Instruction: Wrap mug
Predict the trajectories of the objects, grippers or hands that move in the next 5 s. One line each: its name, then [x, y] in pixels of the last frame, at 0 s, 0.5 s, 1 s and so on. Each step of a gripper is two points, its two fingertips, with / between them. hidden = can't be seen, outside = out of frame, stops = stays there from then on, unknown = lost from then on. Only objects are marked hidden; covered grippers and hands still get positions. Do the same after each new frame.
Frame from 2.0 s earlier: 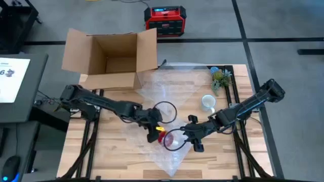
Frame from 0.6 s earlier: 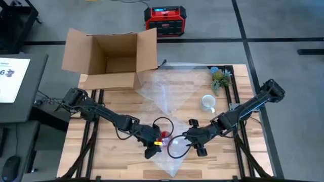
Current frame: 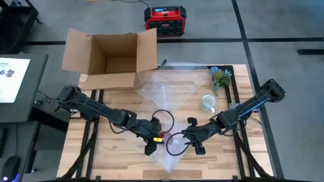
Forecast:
left gripper: [162, 134]/[161, 140] [149, 128]/[147, 135] [143, 128]/[140, 136] [142, 129]/[140, 136] [143, 130]/[142, 136] [144, 131]/[143, 136] [148, 132]/[146, 136] [139, 134]/[137, 139] [152, 142]/[150, 145] [152, 141]/[150, 145] [148, 139]/[146, 143]
right gripper: [182, 136]/[184, 144] [179, 135]/[181, 142] [177, 133]/[178, 141] [174, 130]/[175, 138] [170, 126]/[171, 132] [167, 121]/[167, 127] [166, 123]/[166, 128] [167, 123]/[167, 128] [169, 123]/[169, 127] stops

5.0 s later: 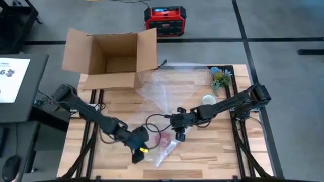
left gripper: [147, 139]/[146, 143] [148, 132]/[148, 135] [150, 134]/[149, 137] [145, 134]/[143, 138] [143, 135]/[142, 138] [142, 134]/[140, 138] [142, 133]/[141, 136] stops
right gripper: [170, 125]/[171, 129] [165, 131]/[166, 135] [157, 135]/[158, 140] [153, 136]/[154, 141] [153, 136]/[154, 141] [152, 136]/[153, 141] [151, 136]/[152, 141] [153, 137]/[154, 141] [149, 137]/[150, 142] [151, 139]/[153, 144] [152, 141]/[154, 145]

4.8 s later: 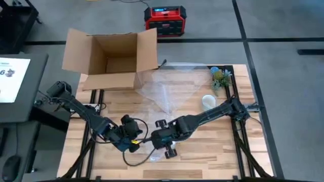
left gripper: [143, 131]/[142, 133] [142, 131]/[141, 134] [143, 131]/[142, 134] [143, 133]/[142, 135] [143, 135]/[142, 137] [144, 132]/[143, 135] [145, 129]/[144, 131] [148, 131]/[147, 133] [151, 133]/[150, 135] stops
right gripper: [153, 140]/[155, 145] [151, 142]/[153, 146] [153, 137]/[155, 141] [158, 116]/[159, 121] [161, 98]/[161, 103] [158, 116]/[159, 121] [158, 128]/[160, 133] [157, 131]/[159, 135] [157, 133]/[158, 137] [155, 134]/[157, 138] [155, 137]/[156, 141]

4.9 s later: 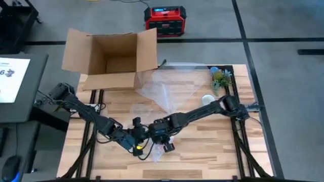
left gripper: [152, 133]/[151, 136] [152, 136]/[151, 138] [152, 136]/[151, 138] [152, 136]/[151, 138] [152, 136]/[151, 138] [152, 139]/[151, 141] [153, 136]/[152, 138] [154, 134]/[154, 137] [159, 138]/[157, 143] [157, 138]/[155, 143] [155, 138]/[153, 143]
right gripper: [154, 138]/[156, 142] [156, 133]/[157, 137] [154, 135]/[156, 139] [153, 136]/[155, 140] [160, 128]/[161, 132] [162, 123]/[163, 127] [161, 129]/[162, 133] [159, 134]/[160, 138] [159, 135]/[160, 140] [157, 136]/[159, 140] [155, 138]/[157, 141]

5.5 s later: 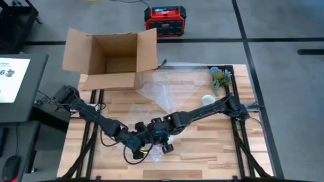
clear bubble wrap sheet: [153, 132] [153, 131] [153, 130] [153, 130] [153, 131] [155, 132] [157, 133] [158, 135] stops
left gripper: [153, 139]/[151, 143] [141, 133]/[138, 138] [129, 124]/[128, 127] [128, 120]/[127, 122] [132, 120]/[131, 123] [142, 121]/[141, 123] [151, 122]/[150, 124] [154, 122]/[153, 125] [154, 123]/[153, 126] [145, 118]/[145, 123] [143, 114]/[143, 120]
right gripper: [153, 139]/[155, 142] [151, 139]/[152, 142] [154, 137]/[156, 141] [153, 136]/[155, 140] [156, 134]/[157, 137] [163, 137]/[164, 140] [162, 136]/[163, 139] [155, 129]/[156, 132] [150, 125]/[151, 128] [147, 126]/[148, 129] [150, 136]/[151, 138]

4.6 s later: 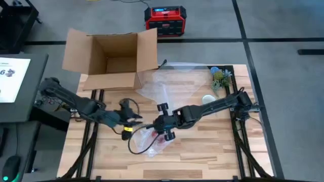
left gripper: [143, 117]/[143, 122] [143, 113]/[143, 119] [149, 118]/[149, 124] [155, 123]/[155, 129] [159, 131]/[158, 137] [159, 131]/[158, 137] [159, 131]/[158, 137] [153, 131]/[152, 137] [147, 135]/[145, 142] [146, 141]/[145, 147] [148, 141]/[147, 147]
right gripper: [146, 126]/[147, 129] [151, 138]/[152, 141] [155, 143]/[156, 146] [157, 147]/[158, 150] [156, 141]/[157, 143] [158, 140]/[160, 143] [153, 138]/[155, 141] [151, 136]/[152, 139] [150, 133]/[151, 136] stops

